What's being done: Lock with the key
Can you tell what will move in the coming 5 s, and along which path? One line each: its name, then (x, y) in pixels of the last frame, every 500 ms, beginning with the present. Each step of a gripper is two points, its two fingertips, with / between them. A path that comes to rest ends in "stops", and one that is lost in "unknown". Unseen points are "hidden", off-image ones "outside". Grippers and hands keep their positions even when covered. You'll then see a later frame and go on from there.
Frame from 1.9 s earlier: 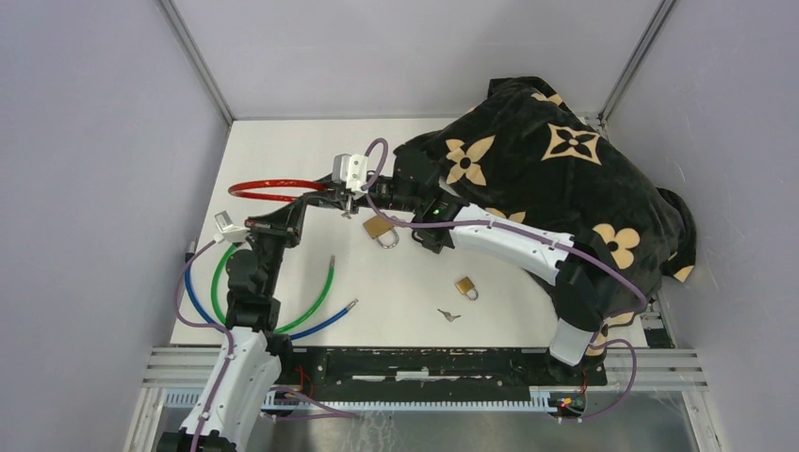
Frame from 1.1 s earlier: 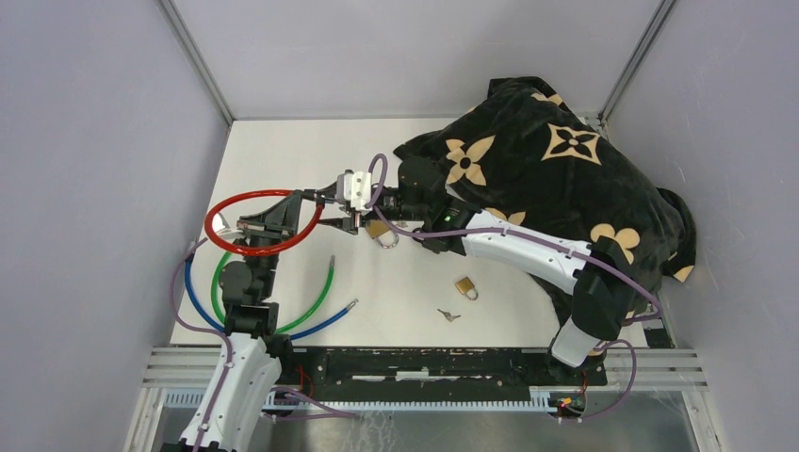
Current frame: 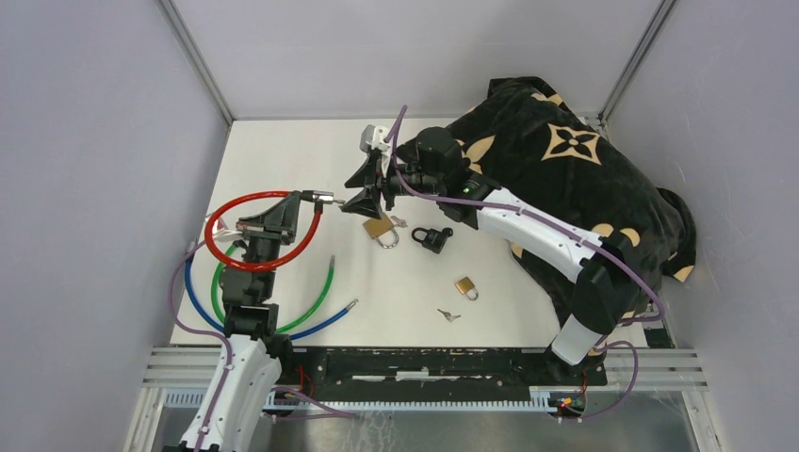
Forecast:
small silver cable-lock keys: (341, 204) (341, 202) (342, 208) hidden hidden hidden hidden hidden hidden hidden (346, 219)
robot's left gripper: (295, 191)/(295, 191) (295, 191)/(295, 191) (296, 192)/(296, 192) (303, 204)/(303, 204) (306, 210)/(306, 210) stops
robot's right gripper: (343, 207)/(346, 185) (337, 210)/(340, 195) (335, 202)/(335, 201) (341, 210)/(341, 210) (343, 222)/(343, 206) (346, 234)/(347, 208) (344, 229)/(346, 209) (346, 222)/(346, 218) (343, 219)/(344, 215) (348, 220)/(349, 216) (353, 221)/(353, 217)

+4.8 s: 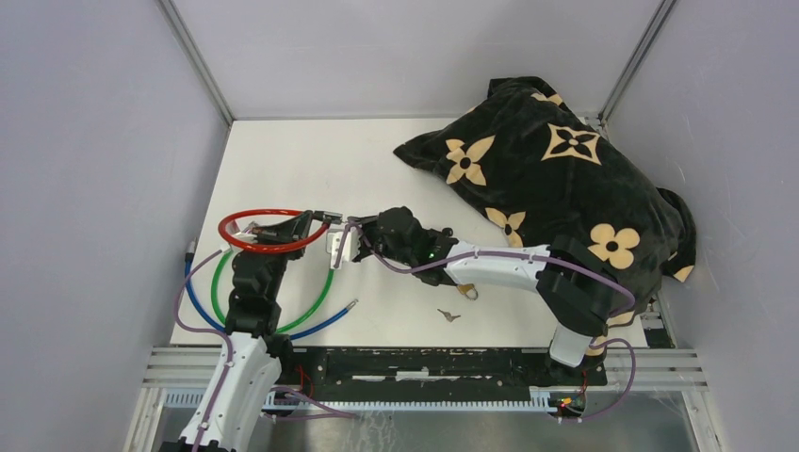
red cable lock: (275, 230) (268, 230) (265, 230) (265, 231) (265, 231) (265, 231) (266, 231) (268, 232) (288, 239) (340, 259) (384, 284)
small silver cable-lock keys: (348, 220) (342, 217) (338, 216) hidden hidden hidden hidden hidden (367, 226) hidden hidden
robot's left gripper: (306, 211)/(306, 211) (297, 207)/(297, 207) (290, 205)/(290, 205) (292, 209)/(292, 209) (292, 209)/(292, 209) (292, 209)/(292, 209) (292, 209)/(292, 209) (287, 209)/(287, 209) (298, 212)/(298, 212) (353, 234)/(353, 234) (368, 261)/(368, 261)
robot's right gripper: (351, 220)/(351, 216) (367, 219)/(367, 218) (362, 231)/(365, 215) (333, 232)/(336, 211) (331, 226)/(333, 213) (330, 219)/(332, 207) (336, 214)/(336, 214) (374, 225)/(374, 225) (401, 207)/(401, 207) (416, 217)/(416, 217) (430, 222)/(430, 222)

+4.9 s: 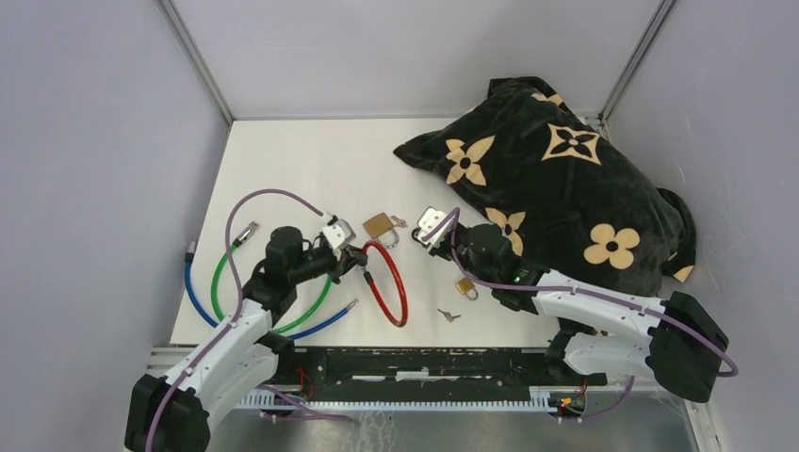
red cable lock: (385, 281) (380, 306) (376, 332) (375, 334) (375, 336) (384, 317) (389, 280) (381, 233) (367, 204) (353, 197) (354, 203)
robot's left gripper: (366, 254)/(366, 254) (369, 266)/(369, 266) (367, 283)/(367, 283) (363, 289)/(363, 289) (362, 288)/(362, 288) (366, 278)/(366, 278) (364, 246)/(364, 246) (347, 235)/(347, 235) (340, 232)/(340, 232) (342, 228)/(342, 228) (344, 224)/(344, 224)
robot's right gripper: (428, 221)/(428, 221) (434, 222)/(434, 222) (436, 227)/(436, 227) (430, 237)/(430, 237) (423, 247)/(423, 247) (421, 248)/(421, 248) (422, 241)/(422, 241) (440, 222)/(440, 222) (457, 203)/(457, 203) (396, 251)/(396, 251) (381, 267)/(381, 267)

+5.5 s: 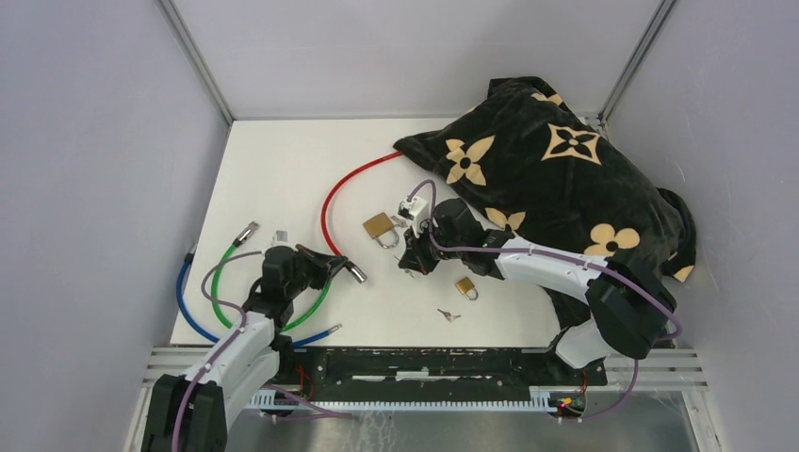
small silver cable-lock keys: (403, 267) (418, 272) (418, 267) (407, 259) (409, 252) (419, 256) (415, 258) stops
robot's left gripper: (345, 258)/(345, 258) (336, 278)/(341, 265) (329, 226)/(343, 219) (394, 254)/(395, 279) (409, 244)/(413, 266) (403, 248)/(405, 263) (407, 247)/(409, 258) (409, 252)/(409, 255) stops
robot's right gripper: (401, 263)/(401, 263) (414, 265)/(414, 265) (415, 261)/(415, 261) (398, 245)/(398, 245) (400, 242)/(400, 242) (415, 249)/(415, 249) (412, 254)/(412, 254) (410, 255)/(410, 255) (409, 256)/(409, 256) (408, 252)/(408, 250) (411, 264)/(412, 241)

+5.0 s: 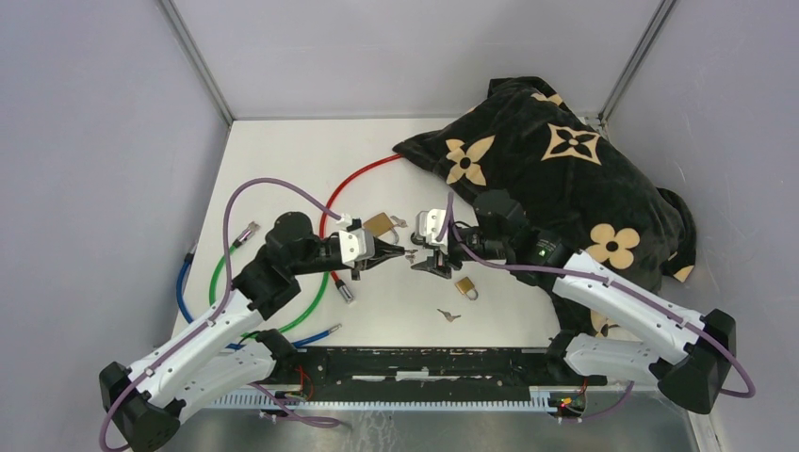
small silver cable-lock keys: (411, 255) (413, 251) (414, 247) (413, 246) (410, 244) (408, 244) (415, 235) (432, 241) stops
robot's left gripper: (404, 251)/(404, 251) (405, 246)/(405, 246) (405, 241)/(405, 241) (404, 242)/(404, 242) (403, 242)/(403, 242) (401, 236)/(403, 244) (375, 209)/(393, 226) (308, 232)/(329, 233) (326, 286)/(342, 281) (336, 282)/(348, 276) (343, 270)/(354, 264)
robot's right gripper: (412, 265)/(413, 239) (421, 272)/(425, 233) (416, 254)/(416, 233) (412, 253)/(412, 237) (411, 241)/(411, 241) (412, 242)/(412, 242) (422, 233)/(422, 233) (441, 237)/(441, 237) (441, 241)/(441, 241) stops

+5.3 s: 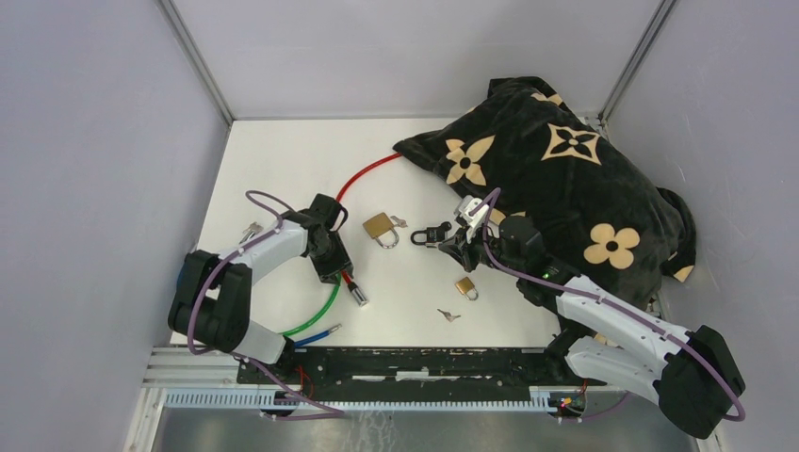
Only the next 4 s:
red cable lock: (356, 221) (356, 212) (357, 203) (356, 197) (353, 193) stops
small silver cable-lock keys: (434, 246) (417, 249) (400, 252) (393, 253) stops
robot's left gripper: (339, 282)/(351, 276) (354, 278)/(354, 278) (357, 241)/(357, 241) (360, 236)/(360, 236) stops
robot's right gripper: (441, 244)/(441, 244) (440, 245)/(440, 245) (413, 247)/(413, 247) (401, 256)/(401, 256) (401, 255)/(401, 255) (403, 249)/(403, 249) (400, 252)/(400, 252) stops

